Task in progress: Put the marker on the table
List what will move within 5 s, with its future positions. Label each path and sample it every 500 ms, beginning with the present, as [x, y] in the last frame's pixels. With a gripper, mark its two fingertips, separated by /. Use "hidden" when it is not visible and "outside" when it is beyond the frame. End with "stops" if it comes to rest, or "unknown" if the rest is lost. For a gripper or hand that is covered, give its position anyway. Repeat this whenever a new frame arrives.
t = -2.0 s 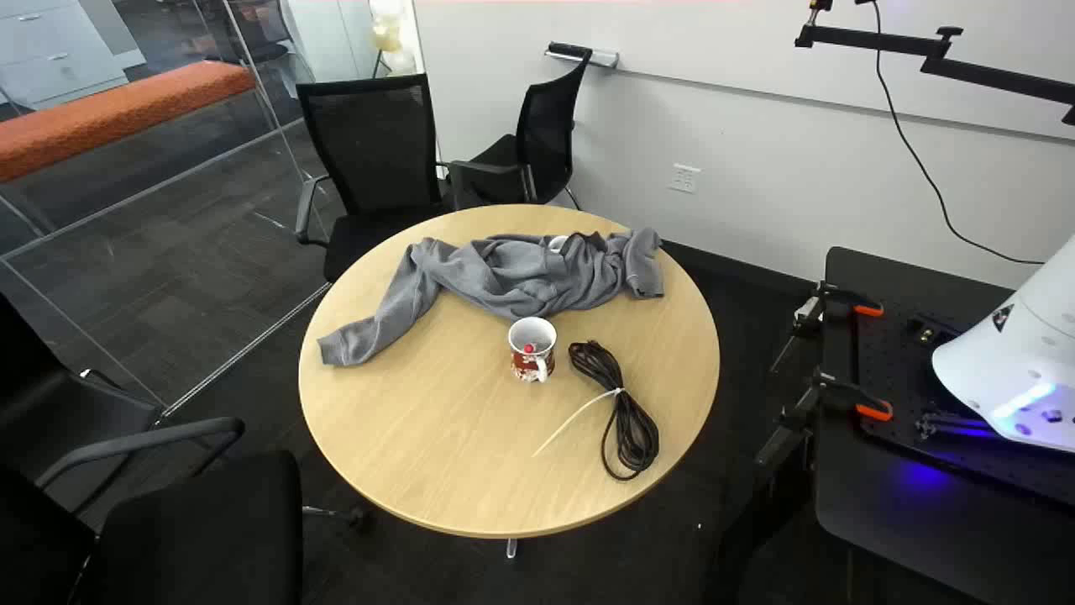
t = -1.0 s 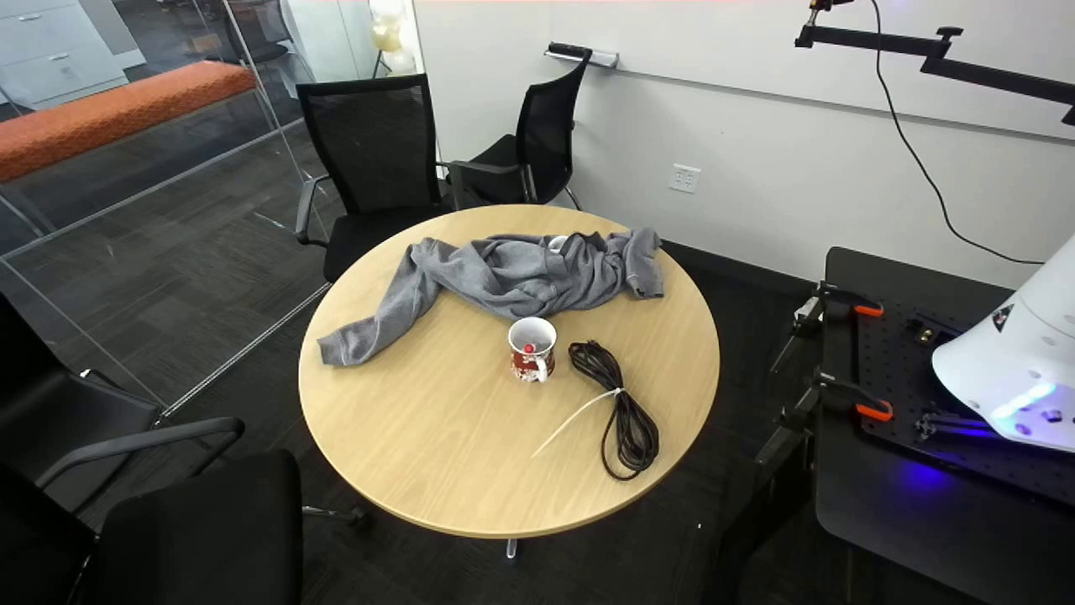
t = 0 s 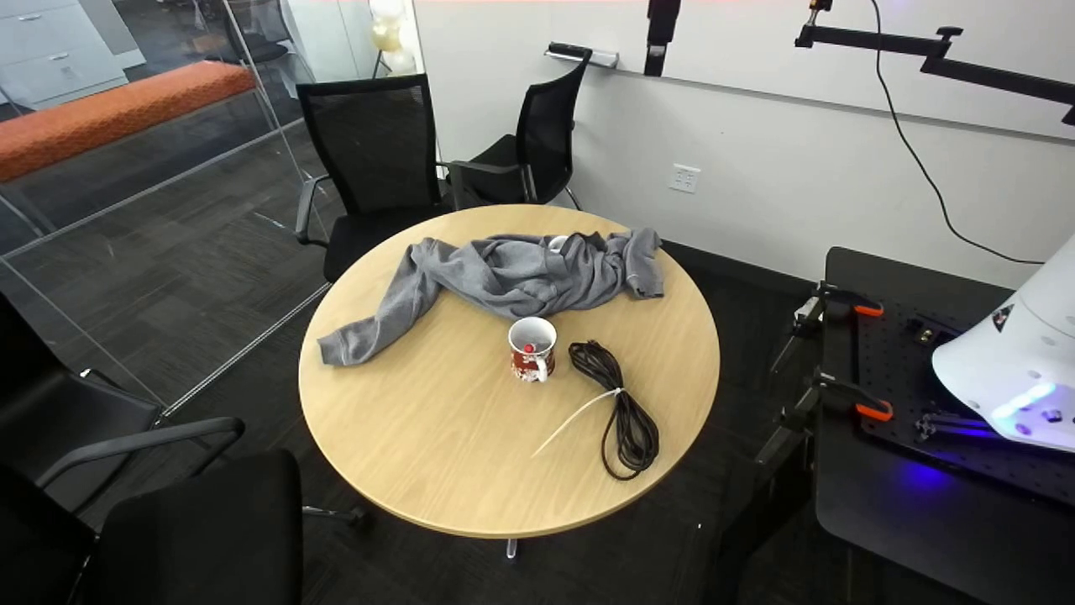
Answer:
gripper: [651, 48]/[650, 74] [591, 92]/[591, 121] [566, 131]/[587, 162] [546, 177]/[583, 204] [533, 210]/[576, 231] [532, 210]/[576, 231] [524, 226]/[569, 246] [515, 265]/[563, 279] [513, 287]/[560, 298] [510, 302]/[555, 312] [515, 320]/[559, 330]

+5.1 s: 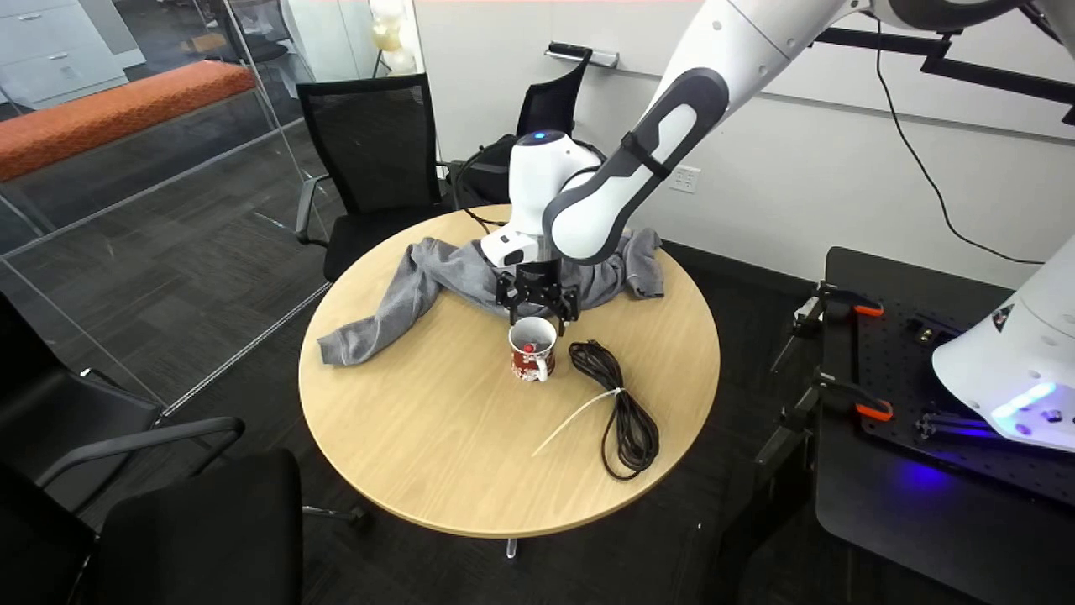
marker with red cap: [529, 353] [529, 353] [529, 353] [529, 352] [526, 350] [523, 333] [520, 310] [514, 301] [505, 315] [496, 329] [492, 338]
gripper: [515, 322]/[559, 332] [521, 335]/[552, 342] [523, 341]/[541, 345] [522, 343]/[540, 347] [523, 343]/[531, 345] [518, 330]/[527, 332] [517, 303]/[526, 305] [508, 296]/[518, 298] [497, 311]/[508, 312] [487, 333]/[498, 333] [484, 343]/[494, 343]

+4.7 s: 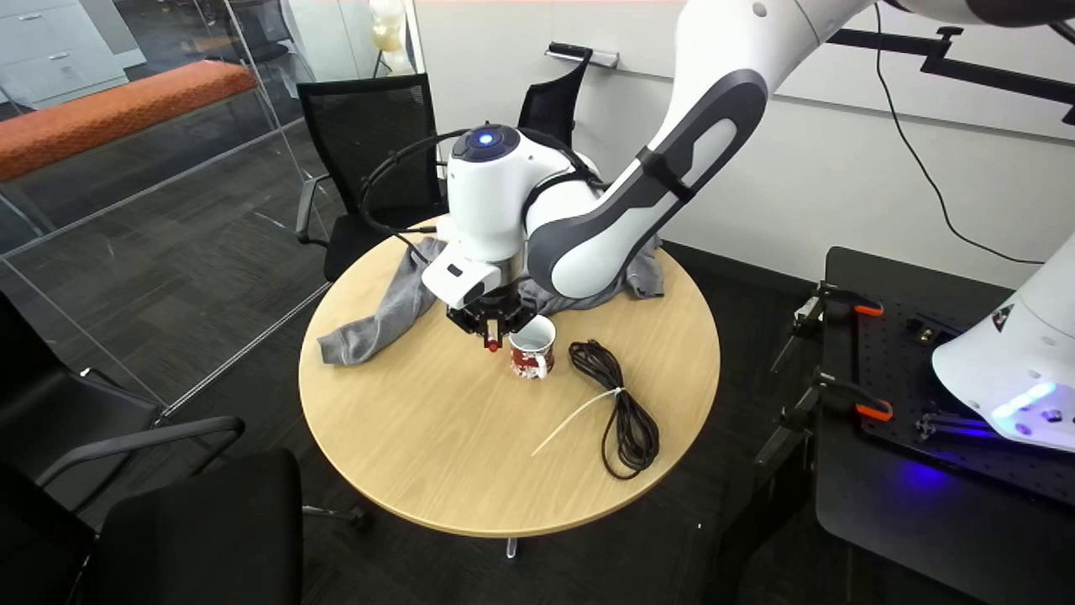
marker with red cap: [492, 336] [491, 340] [488, 348] [480, 368] [481, 381] [483, 387] [485, 392] stops
gripper: [487, 343]/[497, 342] [484, 343]/[494, 343] [484, 355]/[494, 354] [474, 374]/[483, 373] [476, 390]/[485, 388] [482, 398]/[491, 395] [484, 401]/[492, 399] [478, 408]/[499, 401] [450, 399]/[496, 385] [439, 372]/[490, 359] [464, 344]/[519, 334]

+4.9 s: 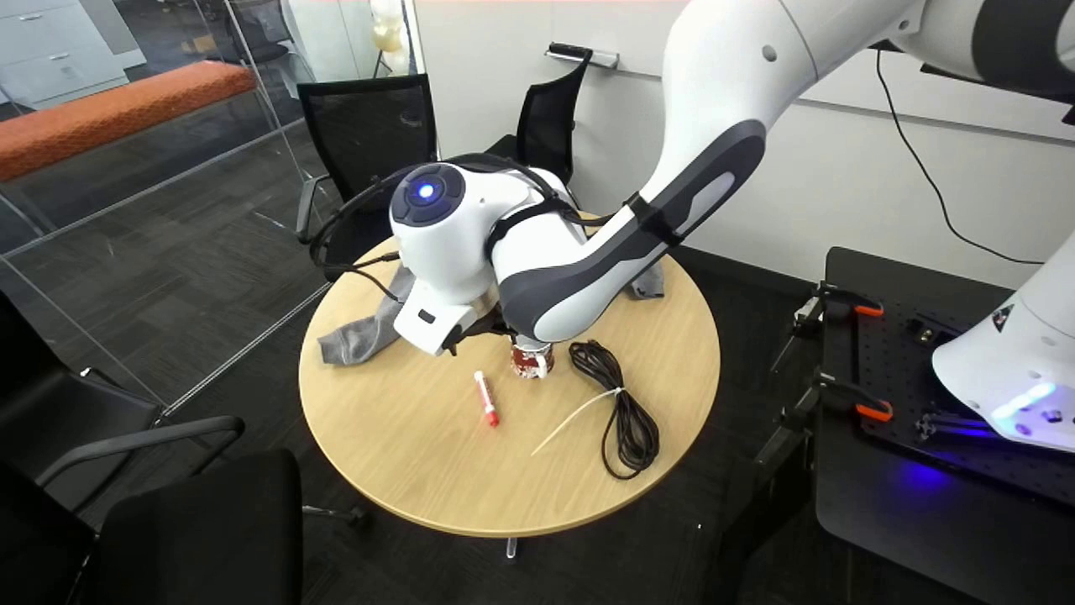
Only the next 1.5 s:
gripper: [455, 350]/[509, 339] [498, 324]/[555, 317] [543, 305]/[601, 302] [551, 302]/[609, 299]

